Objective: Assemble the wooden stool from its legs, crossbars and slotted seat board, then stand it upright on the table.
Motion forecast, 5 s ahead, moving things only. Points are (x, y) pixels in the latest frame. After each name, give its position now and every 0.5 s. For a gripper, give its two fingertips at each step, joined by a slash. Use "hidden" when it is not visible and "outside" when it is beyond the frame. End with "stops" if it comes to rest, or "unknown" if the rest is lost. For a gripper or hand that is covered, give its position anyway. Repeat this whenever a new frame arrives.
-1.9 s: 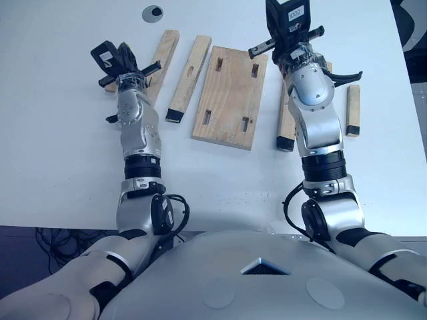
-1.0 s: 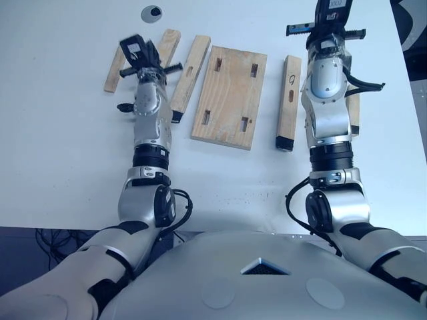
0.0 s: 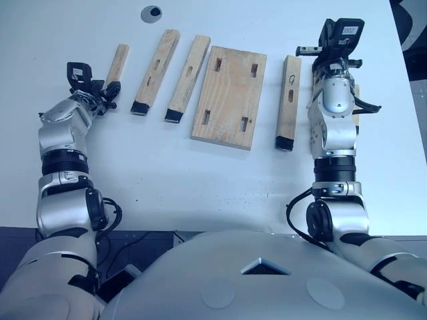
plain wooden crossbar: (117, 68) (139, 5) (254, 3) (312, 21) (371, 39) (374, 57) (364, 75) (360, 78) (360, 71) (359, 68) (352, 76)
left gripper: (101, 81)/(118, 83) (129, 5)/(147, 9) (240, 5)/(255, 18) (200, 5)/(219, 16) (161, 4)/(184, 13) (132, 3)/(154, 8) (105, 2)/(126, 3) (98, 0)/(119, 1) (96, 0)/(116, 0) (96, 0)/(117, 1) (100, 2)/(121, 3)
right gripper: (328, 19)/(332, 19) (303, 13)/(308, 14) (264, 0)/(279, 0) (329, 8)/(340, 11) (394, 17)/(401, 22) (395, 33)/(402, 38) (381, 52)/(389, 55) (377, 55)/(385, 58) (379, 48)/(388, 51) (376, 45)/(386, 48) (364, 54)/(375, 57)

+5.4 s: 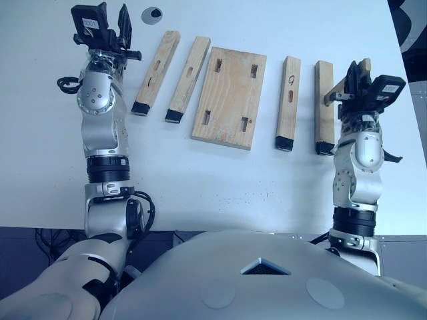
wooden leg with taped end: (325, 107) (327, 110) (317, 114) (298, 50) (273, 41) (247, 49) (220, 55) (193, 61) (178, 65) (181, 68) (182, 61)
plain wooden crossbar: (347, 83) (346, 84) (339, 88) (312, 18) (292, 3) (274, 9) (250, 21) (226, 33) (216, 44) (220, 50) (221, 45)
left gripper: (104, 3)/(125, 4) (104, 15)/(124, 15) (99, 32)/(118, 30) (159, 7)/(181, 7) (178, 0)/(200, 0) (179, 0)/(201, 0) (169, 0)/(189, 0) (159, 0)/(177, 0) (160, 0)/(175, 0) (168, 0)/(182, 1) (170, 0)/(184, 1)
right gripper: (354, 61)/(366, 64) (330, 95)/(349, 91) (312, 122)/(333, 114) (289, 63)/(312, 47) (271, 61)/(290, 40) (263, 71)/(277, 48) (289, 44)/(300, 29) (314, 17)/(323, 11) (326, 4)/(332, 2) (319, 14)/(324, 11) (313, 21)/(318, 18)

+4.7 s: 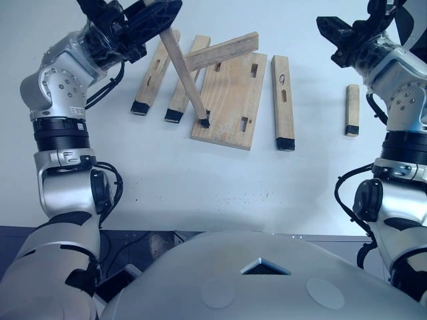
slotted wooden seat board: (230, 97) (230, 87) (228, 87) (232, 81) (238, 74) (240, 71) stops
wooden leg marked 1: (155, 72) (155, 72) (155, 72) (155, 72) (155, 72) (155, 72) (155, 72) (155, 72) (155, 72) (155, 72) (165, 70)
wooden leg with taped end: (181, 69) (183, 57) (181, 54) (180, 54) (179, 54) (184, 51) (199, 44) (199, 41) stops
plain wooden crossbar: (220, 52) (222, 40) (219, 37) (220, 39) (222, 42) (229, 46) (242, 53) stops
left gripper: (168, 0)/(182, 2) (171, 0)/(185, 0) (169, 0)/(183, 0) (170, 10)/(179, 19) (172, 23)/(174, 43) (182, 22)/(179, 47) (202, 19)/(197, 44) (170, 4)/(169, 20) (133, 43)/(151, 58) (137, 81)/(157, 89) (136, 51)/(152, 56)
right gripper: (316, 19)/(322, 17) (312, 23)/(316, 19) (308, 26)/(313, 23) (302, 32)/(307, 29) (296, 39)/(300, 36) (289, 48)/(293, 45) (276, 66)/(279, 63) (274, 70)/(277, 67) (310, 55)/(313, 52) (325, 43)/(329, 40) (337, 24)/(341, 21)

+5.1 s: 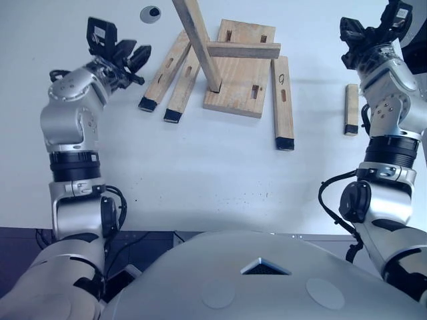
wooden leg marked 1: (167, 70) (162, 68) (156, 65) hidden hidden hidden (294, 3) hidden (300, 45) (298, 47) (295, 50)
left gripper: (135, 41)/(150, 47) (138, 62)/(153, 66) (140, 83)/(157, 86) outside (217, 0)/(235, 0) (268, 0)/(286, 0) (284, 0)/(310, 15) (273, 0)/(290, 0) (240, 0)/(255, 0) (233, 0)/(246, 0) (243, 0)/(253, 0)
right gripper: (340, 20)/(344, 17) (340, 15)/(344, 12) (340, 11)/(344, 8) outside outside outside outside outside (319, 0)/(328, 0) (311, 6)/(319, 2) (299, 17)/(305, 4)

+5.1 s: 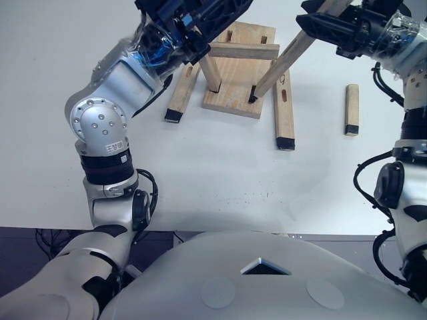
slotted wooden seat board: (240, 69) (240, 68) (241, 67) (242, 66) (242, 65) (241, 64) (241, 62) (245, 60) (244, 62) (239, 64) (233, 65)
wooden leg marked 1: (294, 51) (294, 50) (296, 45) (298, 41) (298, 43) (298, 44) (297, 42) (294, 39) (288, 41) (275, 46) (262, 49)
wooden leg with taped end: (198, 41) (200, 40) (202, 39) (204, 38) (205, 37) (203, 35) (203, 32) (209, 30) (207, 30) (197, 30) (187, 31)
plain wooden crossbar: (242, 51) (243, 50) (246, 48) (248, 46) (248, 45) (246, 43) (245, 39) (249, 36) (247, 38) (236, 43) (224, 44)
left gripper: (245, 0)/(254, 0) (248, 0)/(256, 0) (248, 0)/(257, 0) (248, 0)/(257, 0) (248, 0)/(257, 0) (249, 0)/(258, 0) (246, 0)/(259, 0) (240, 1)/(258, 2) (255, 8)/(266, 10) (255, 13)/(263, 15) (229, 6)/(242, 7)
right gripper: (296, 19)/(302, 5) (294, 18)/(299, 3) (297, 11)/(303, 1) (299, 9)/(306, 0) (298, 16)/(305, 2) (296, 28)/(303, 7) (290, 37)/(295, 15) (285, 35)/(289, 13) (282, 34)/(286, 15) (261, 41)/(268, 20) (273, 60)/(281, 39)

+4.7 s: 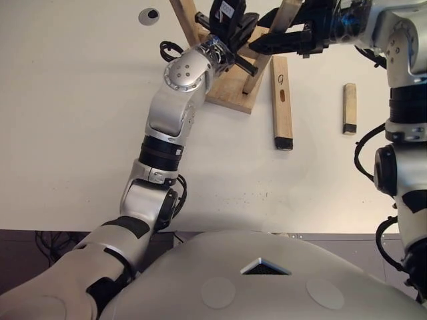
slotted wooden seat board: (236, 65) (232, 65) (232, 65) (234, 65) (233, 65) (231, 67) (250, 109) (250, 101) (248, 111) (246, 113) (244, 97)
wooden leg marked 1: (268, 49) (258, 49) (258, 48) (262, 47) (260, 47) (253, 49) (231, 28) (232, 24) (239, 31) (240, 32) (270, 21)
wooden leg with taped end: hidden (185, 79) (185, 79) (186, 78) (185, 78) (183, 77) (183, 68) (169, 72) (178, 101) (179, 108) (179, 108)
wooden leg marked 9: (283, 103) (283, 103) (282, 103) (297, 115) (308, 111) (312, 115) (336, 136) stops
wooden leg with taped end: (191, 30) (185, 32) (186, 33) (189, 33) (187, 32) (183, 32) (197, 65) (192, 56) (188, 57) (185, 58) (207, 27)
plain wooden crossbar: (229, 45) (220, 44) (220, 44) (222, 44) (220, 44) (215, 45) (219, 44) (216, 41) (218, 47) (218, 49) (240, 17)
left gripper: (251, 13)/(259, 15) (215, 2)/(230, 2) outside (159, 29)/(166, 31) (177, 65)/(182, 67) (192, 96)/(196, 99) (184, 59)/(188, 63) (145, 56)/(149, 57) (157, 72)/(161, 75) (214, 130)/(218, 134) (213, 90)/(216, 93)
right gripper: (249, 46)/(257, 23) (289, 70)/(297, 50) (255, 104)/(252, 91) (276, 108)/(276, 103) (286, 88)/(290, 85) (245, 40)/(248, 36) (213, 69)/(217, 65) (272, 56)/(276, 53) (277, 89)/(279, 85) (277, 96)/(279, 92) (274, 95)/(276, 91)

